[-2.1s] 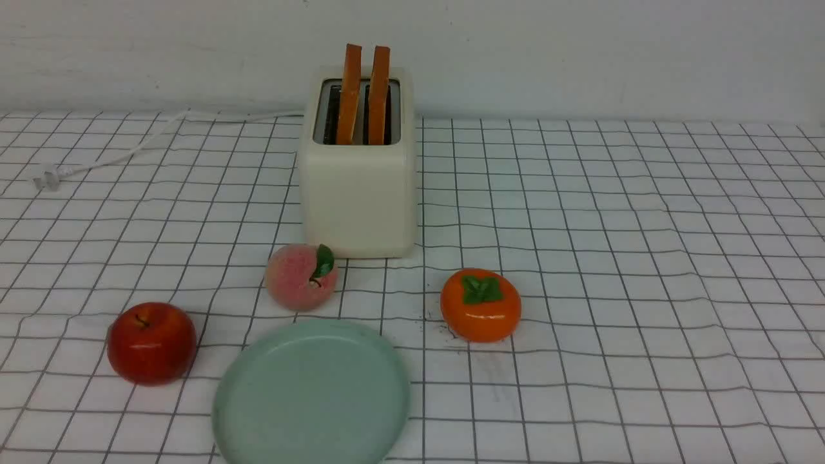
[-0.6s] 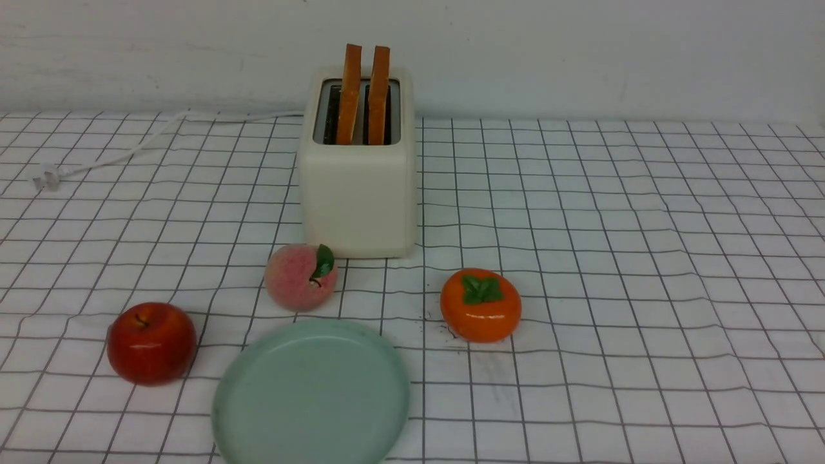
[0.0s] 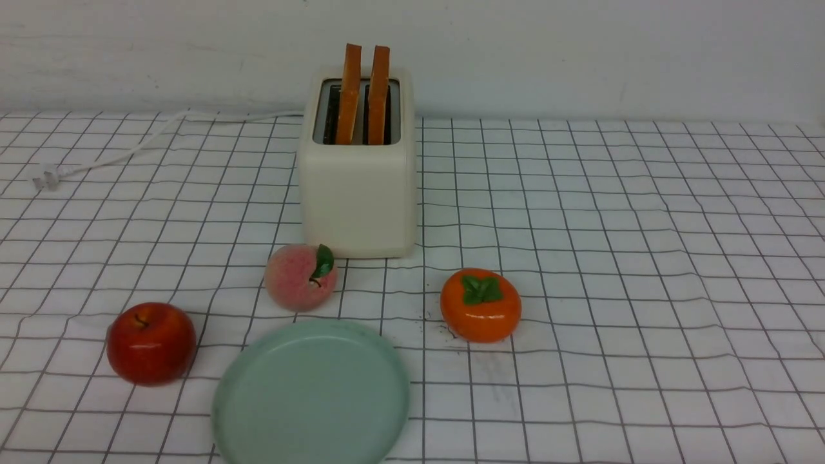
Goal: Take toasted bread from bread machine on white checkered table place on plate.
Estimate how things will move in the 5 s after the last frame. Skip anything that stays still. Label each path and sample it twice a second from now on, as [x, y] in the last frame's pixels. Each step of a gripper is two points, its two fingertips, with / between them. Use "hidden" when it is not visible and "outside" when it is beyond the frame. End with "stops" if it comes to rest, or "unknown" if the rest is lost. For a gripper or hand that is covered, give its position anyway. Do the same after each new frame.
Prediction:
toasted bread slice: [349, 103] [349, 103] [349, 103] [349, 103] [347, 103] [340, 102] [334, 102] [338, 99] [349, 8] [311, 148] [320, 389]
robot's left gripper: outside outside [173, 153]/[173, 153] [341, 100]/[351, 101] [327, 105]/[366, 107] [326, 103]/[361, 103] [320, 88]/[354, 86] [333, 81]/[342, 79] outside [255, 157]/[267, 156] [295, 349]/[305, 346]
robot's right gripper: outside outside outside [812, 255]/[816, 253] [806, 255]/[812, 252] [804, 255]/[811, 252] [803, 258]/[811, 254] [802, 258]/[812, 253] [814, 222]/[819, 220] [812, 238]/[812, 238] [797, 268]/[798, 267]

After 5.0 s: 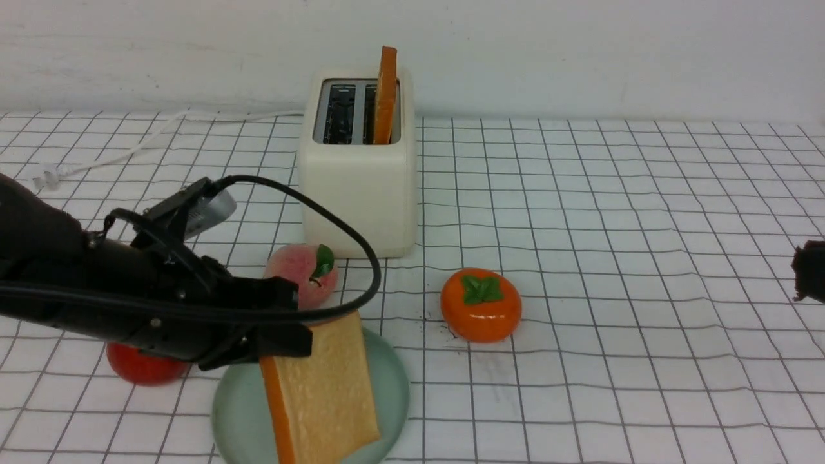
toasted bread slice: [320, 389] [324, 396] [309, 412] stops
toasted bread slice: [385, 104] [385, 104] [385, 104] [385, 104] [385, 104] [389, 86] [394, 54] [400, 23] [380, 190] [331, 352] [302, 384]
pale green plate: [311, 396] [327, 397] stops
robot's left gripper: [295, 349]/[305, 346] [275, 367]/[309, 359] [225, 269]/[279, 271] [134, 251]/[134, 251] outside outside outside outside [0, 356]/[0, 356] [18, 401]/[18, 401] [19, 403]/[19, 403]
robot's right gripper: [797, 268]/[798, 267] [792, 268]/[794, 267] [785, 323]/[787, 321] [734, 305]/[737, 304] [472, 186]/[474, 186] [354, 82]/[403, 73] [379, 90]/[400, 89] outside [506, 108]/[515, 105] [337, 303]/[344, 304] [331, 331]/[340, 332]

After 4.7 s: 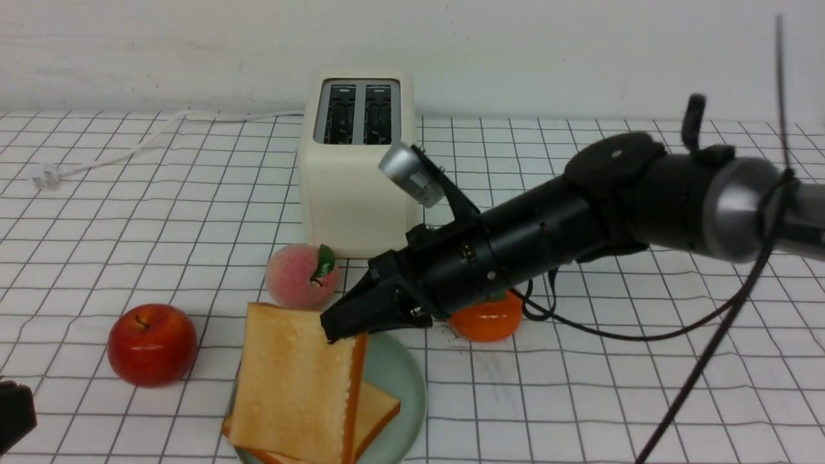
toasted bread slice: [298, 384] [305, 384] [312, 391] [318, 397] stops
robot's left gripper: [18, 402]/[18, 402] [20, 406]/[20, 406] [11, 384]/[11, 384] outside outside outside outside stops
robot's right gripper: [325, 326]/[332, 328] [342, 334]/[364, 336] [444, 276]/[472, 275] [788, 240]/[791, 239] outside outside outside outside outside stops

